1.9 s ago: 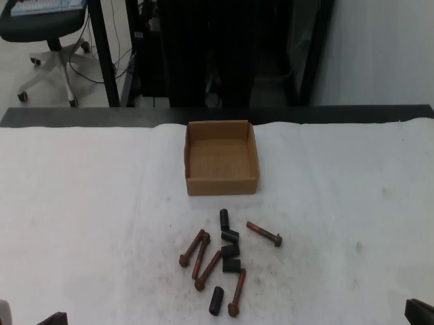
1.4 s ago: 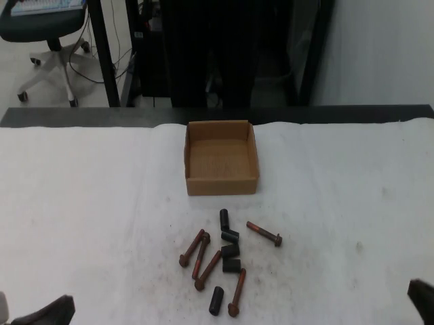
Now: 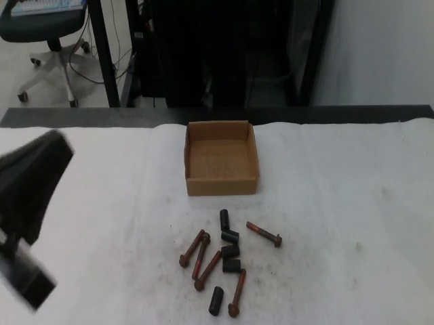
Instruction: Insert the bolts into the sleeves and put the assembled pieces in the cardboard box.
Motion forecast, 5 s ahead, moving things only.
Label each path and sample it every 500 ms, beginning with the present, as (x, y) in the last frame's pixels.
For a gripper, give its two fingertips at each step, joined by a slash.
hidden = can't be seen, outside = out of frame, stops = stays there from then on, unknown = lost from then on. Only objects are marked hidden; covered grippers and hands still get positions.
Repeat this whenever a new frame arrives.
left gripper: (57, 134)/(69, 150) (135, 170)/(139, 184) (189, 197)/(189, 207) (195, 220)/(197, 227) (192, 243)/(200, 247) (190, 253)/(207, 256) (189, 254)/(210, 258) (190, 253)/(213, 258) (191, 255)/(216, 264) (189, 252)/(211, 262) (189, 249)/(208, 260)
right gripper: outside outside (299, 187)/(299, 174) (298, 196)/(298, 183) (300, 204)/(300, 191) (300, 204)/(300, 190) (301, 206)/(300, 192) (301, 208)/(301, 195) stops

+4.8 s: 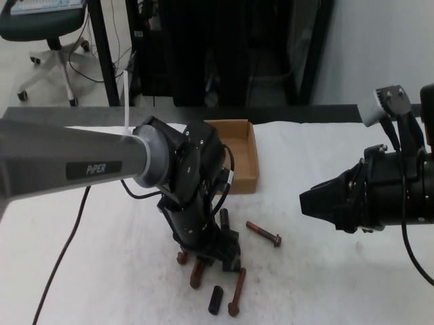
rusty bolt: (190, 246) (188, 244) (186, 242) (184, 241) stops
rusty bolt: (201, 258) (200, 256) (198, 255) (198, 254) (196, 252) (193, 249) stops
rusty bolt: (201, 267) (201, 267) (200, 266) (199, 265) (197, 266) (194, 267) (194, 267) (194, 267) (194, 267) (194, 266) (192, 263)
left gripper: (189, 251)/(208, 261) (189, 247)/(208, 257) (189, 243)/(208, 252) (190, 242)/(208, 251) (192, 243)/(207, 251) (192, 235)/(207, 244) (189, 228)/(207, 240) (188, 233)/(203, 245) (191, 231)/(204, 242) (189, 238)/(202, 249) (188, 243)/(200, 254)
right gripper: (302, 211)/(302, 197) (303, 212)/(302, 198) (303, 213)/(302, 200) (303, 213)/(302, 200) (303, 213)/(302, 200) (304, 218)/(303, 205) (306, 224)/(304, 211) stops

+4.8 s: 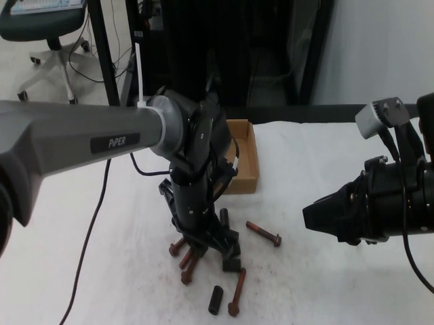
rusty bolt: (184, 240) (182, 239) (182, 239) (182, 239) (181, 236) (176, 230) (170, 224) (172, 228) (159, 222) (146, 259) (148, 253)
left gripper: (189, 244)/(201, 255) (186, 241)/(199, 253) (185, 231)/(196, 240) (183, 226)/(195, 236) (180, 229)/(191, 238) (167, 233)/(176, 242) (161, 231)/(171, 238) (170, 237)/(182, 241) (161, 220)/(164, 230) (158, 258)/(159, 269) (159, 251)/(158, 265)
right gripper: (306, 224)/(304, 211) (306, 224)/(304, 211) (306, 224)/(304, 211) (306, 224)/(304, 211) (306, 224)/(304, 211) (306, 224)/(304, 211) (306, 224)/(304, 211) (306, 224)/(304, 211) (306, 224)/(304, 211) (308, 234)/(307, 220) (311, 239)/(309, 226)

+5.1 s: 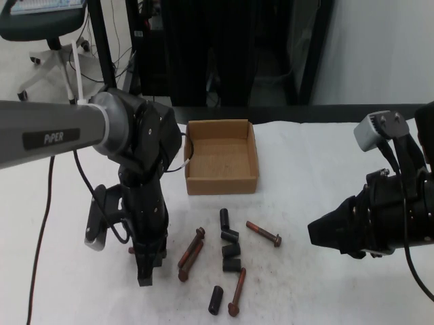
rusty bolt: (148, 252) (157, 236) (162, 230) stops
left gripper: (159, 250)/(157, 264) (165, 231)/(162, 253) (159, 213)/(159, 236) (154, 205)/(158, 226) (159, 209)/(162, 229) (163, 214)/(166, 233) (162, 218)/(163, 236) (164, 221)/(165, 237) (169, 221)/(169, 236) (170, 225)/(170, 238) (172, 225)/(172, 235)
right gripper: (312, 240)/(310, 227) (312, 240)/(310, 227) (311, 242)/(309, 229) (311, 245)/(309, 232) (312, 249)/(310, 236) (313, 254)/(311, 240) stops

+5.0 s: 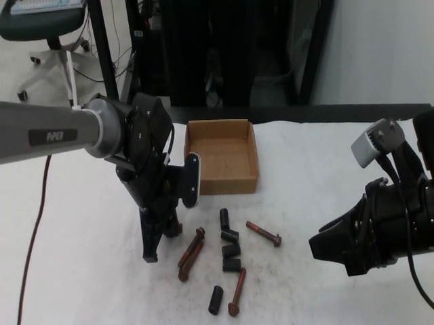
rusty bolt: (165, 229) (165, 211) (140, 114) (89, 181) (87, 196) (86, 211) (84, 226) (84, 227) (84, 227) (84, 227) (81, 159)
left gripper: (172, 225)/(172, 235) (172, 201)/(177, 209) (146, 93)/(151, 100) (94, 156)/(102, 164) (93, 170)/(101, 178) (91, 185)/(100, 193) (89, 200)/(100, 207) (89, 200)/(100, 208) (89, 200)/(100, 208) (89, 200)/(100, 208) (86, 132)/(95, 139)
right gripper: (313, 255)/(311, 241) (311, 248)/(309, 235) (292, 199)/(292, 186) (227, 182)/(230, 174) (224, 195)/(231, 189) (222, 208)/(232, 204) (219, 221)/(233, 219) (218, 221)/(232, 217) (221, 229)/(231, 225) (222, 230)/(231, 227) (213, 82)/(221, 77)

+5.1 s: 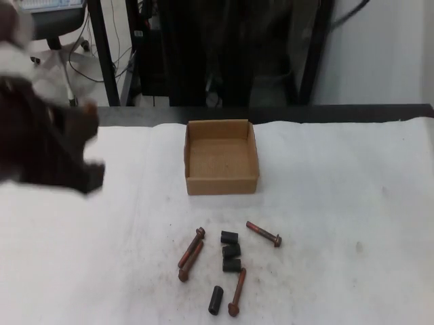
rusty bolt: (81, 142) (137, 102) (194, 63) (211, 43) (215, 38) (222, 41) (230, 44) (231, 35) (230, 26) (230, 33) (230, 40)
black cylindrical sleeve: hidden hidden (248, 131) (234, 117) (225, 112) (225, 106) (227, 99) (225, 101) (223, 103) (224, 100) (224, 97)
left gripper: (85, 114)/(94, 122) (142, 82)/(149, 80) (200, 49)/(203, 38) (217, 33)/(221, 21) (221, 31)/(226, 17) (227, 36)/(232, 21) (233, 42)/(239, 26) (235, 36)/(240, 22) (235, 28)/(239, 14) (234, 33)/(239, 19) (235, 39)/(240, 24)
right gripper: (211, 45)/(218, 39) (223, 91)/(231, 81) (236, 137)/(244, 124) (225, 136)/(232, 119) (218, 129)/(224, 110) (218, 121)/(223, 101) (218, 112)/(224, 93) (216, 119)/(223, 98) (215, 125)/(221, 102) (215, 122)/(222, 99) (216, 118)/(222, 96)

